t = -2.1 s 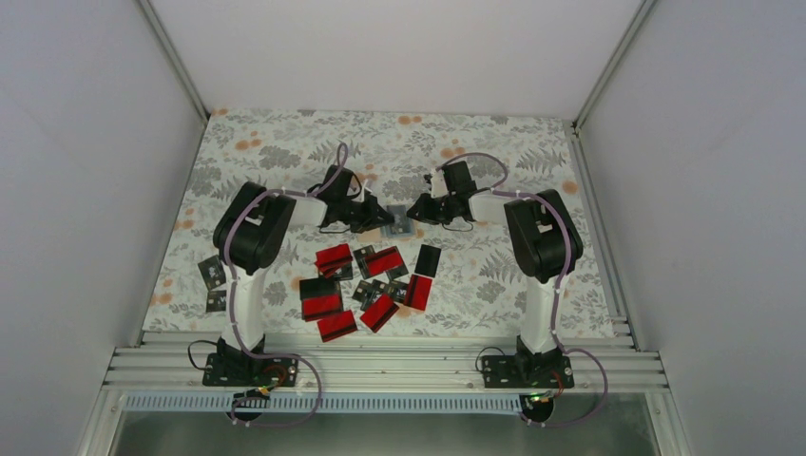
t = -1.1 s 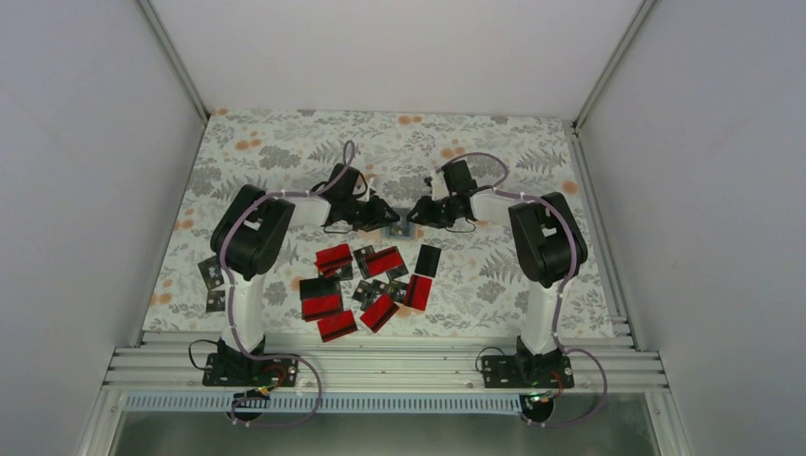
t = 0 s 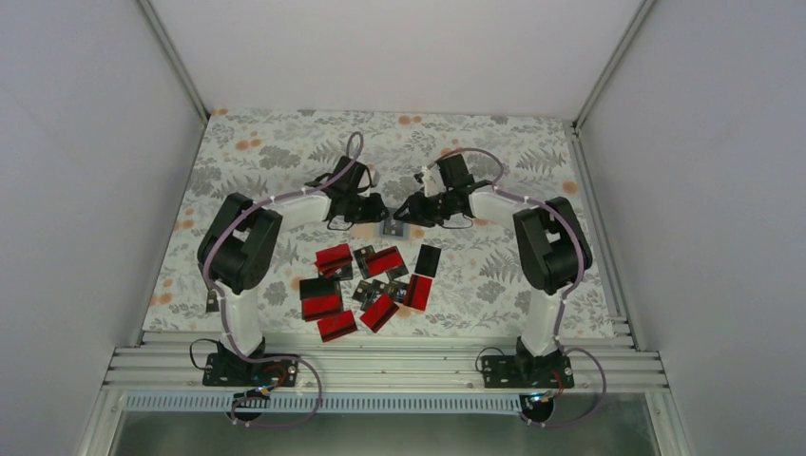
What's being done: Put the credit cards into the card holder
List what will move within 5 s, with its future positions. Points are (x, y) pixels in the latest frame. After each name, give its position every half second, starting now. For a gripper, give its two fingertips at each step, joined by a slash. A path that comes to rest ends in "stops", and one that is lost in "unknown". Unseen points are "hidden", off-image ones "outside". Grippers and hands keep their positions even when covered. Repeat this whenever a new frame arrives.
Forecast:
robot's left gripper: (382, 215)/(388, 214) (385, 217)/(385, 217) (386, 222)/(386, 222) (388, 221)/(388, 221) (388, 220)/(389, 220) (389, 220)/(389, 220) (390, 220)/(390, 220) (391, 220)/(391, 220) (390, 220)/(391, 220) (385, 218)/(385, 218) (370, 205)/(371, 205)

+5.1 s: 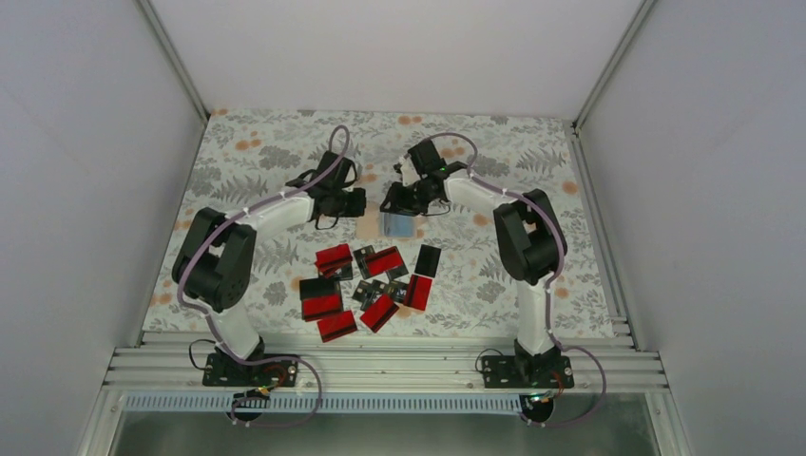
robot's left gripper: (363, 206)/(363, 206) (339, 215)/(340, 215) (338, 222)/(342, 222) (344, 226)/(347, 226) (342, 227)/(346, 227) (338, 235)/(348, 235) (353, 267)/(363, 270) (353, 296)/(370, 301) (318, 334)/(344, 334) (310, 344)/(338, 337) (317, 341)/(340, 331)
robot's right gripper: (381, 209)/(390, 211) (354, 215)/(362, 216) (366, 211)/(375, 211) (384, 217)/(389, 218) (377, 221)/(381, 221) (373, 215)/(383, 215) (398, 242)/(409, 243) (399, 277)/(410, 278) (346, 296)/(355, 293) (344, 314)/(351, 311) (345, 316)/(352, 313)

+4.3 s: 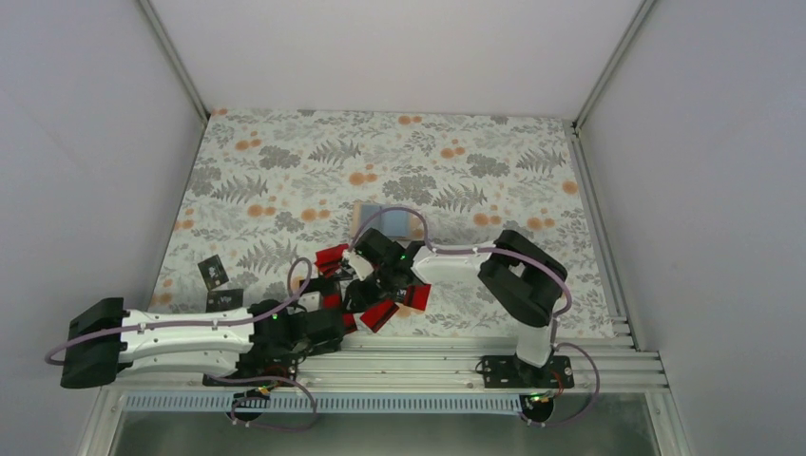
red card with black stripe: (336, 326) (336, 326) (338, 325) (340, 322) (341, 321) (353, 296) (383, 249) (403, 245) (410, 257) (409, 254) (404, 233)
robot's left gripper: (311, 343)/(339, 338) (316, 341)/(340, 332) (324, 338)/(342, 328) (338, 328)/(347, 321) (338, 326)/(339, 326) (355, 301)/(356, 301) (381, 253)/(382, 253) (396, 251)/(397, 251) (398, 260)/(398, 261) (397, 258)/(398, 261) (384, 227)/(400, 241)
robot's right gripper: (343, 311)/(351, 308) (345, 316)/(352, 313) (345, 316)/(351, 313) (345, 314)/(351, 311) (348, 312)/(354, 309) (379, 240)/(391, 236) (415, 222)/(429, 217) (410, 238)/(415, 224) (406, 251)/(406, 241) (402, 252)/(402, 251) (399, 222)/(399, 221)

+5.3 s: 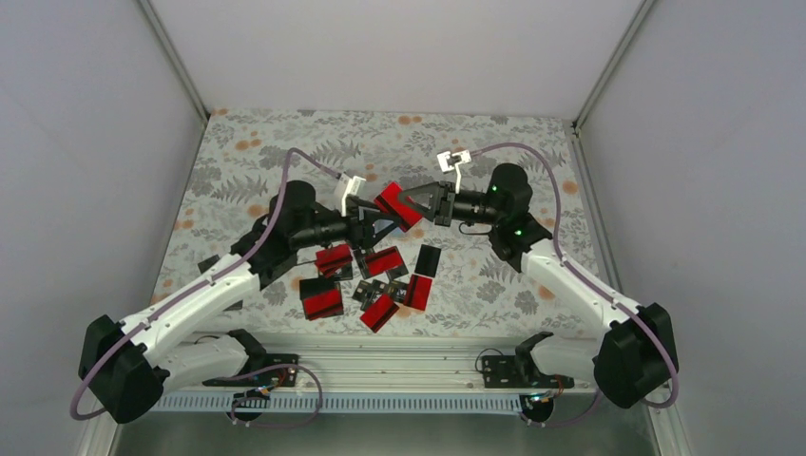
red card with black stripe: (399, 207) (394, 201) (390, 200) (392, 216) (394, 218) (395, 220) (392, 221) (390, 221) (387, 220) (385, 217) (382, 213)
robot's left gripper: (387, 210)/(399, 220) (398, 198)/(398, 198) (387, 203)/(387, 203) (389, 219)/(390, 220) (384, 214)/(390, 219) (358, 213)/(371, 215) (346, 215)/(356, 215) (346, 213)/(354, 213) (346, 218)/(353, 218) stops
robot's right gripper: (398, 196)/(398, 195) (398, 186)/(398, 184) (398, 208)/(399, 198) (397, 220)/(396, 215) (395, 214)/(395, 213) (399, 218)/(400, 219) (396, 221)/(396, 222) (392, 221)/(393, 221) (390, 219)/(391, 220) (387, 215)/(388, 216) (385, 211)/(386, 212)

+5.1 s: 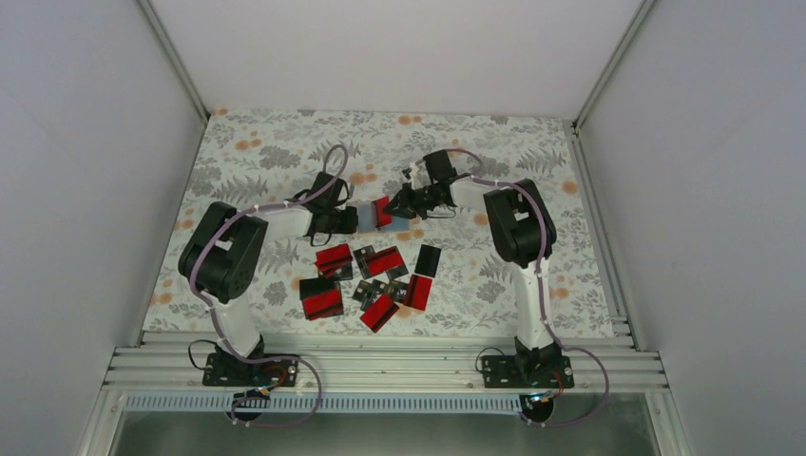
robot's right gripper: (384, 212)/(385, 212) (381, 214)/(382, 214) (379, 217)/(380, 217) (381, 220)/(382, 220) (380, 219)/(381, 220) (376, 219)/(377, 220) (372, 219)/(373, 219) (369, 218)/(369, 219) (370, 218)/(370, 219) (375, 220)/(376, 220) (382, 221)/(382, 221)

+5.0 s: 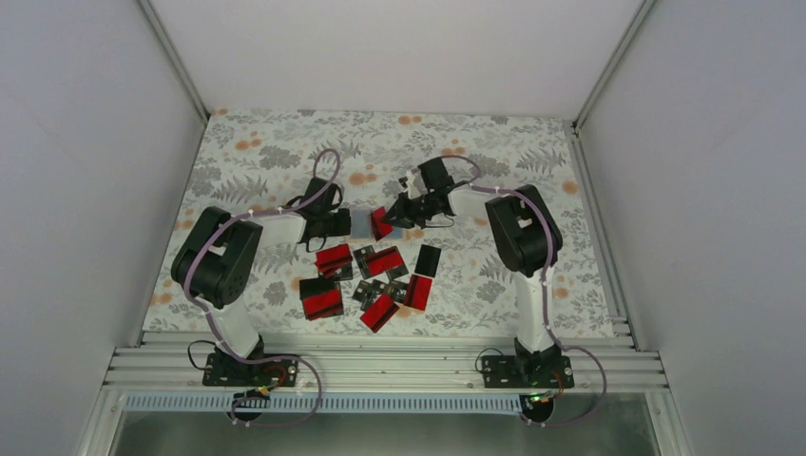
red card with black stripe: (380, 223) (394, 212) (389, 196) (389, 179) (390, 177) (390, 177) (388, 182) (376, 198) (366, 212) stops
robot's left gripper: (345, 223)/(346, 223) (331, 218)/(344, 217) (358, 197)/(370, 198) (376, 190)/(381, 191) (380, 185)/(380, 185) (382, 185)/(383, 185) (383, 185)/(383, 185) (367, 205)/(367, 205) (359, 218)/(359, 218) stops
robot's right gripper: (383, 221)/(384, 221) (398, 210)/(399, 211) (392, 193)/(393, 193) (393, 177)/(393, 178) (394, 175)/(394, 175) (393, 176)/(394, 176) (393, 177)/(395, 178) (405, 189)/(413, 193) (396, 215)/(403, 218) (388, 217)/(394, 219) (395, 222)/(400, 223)

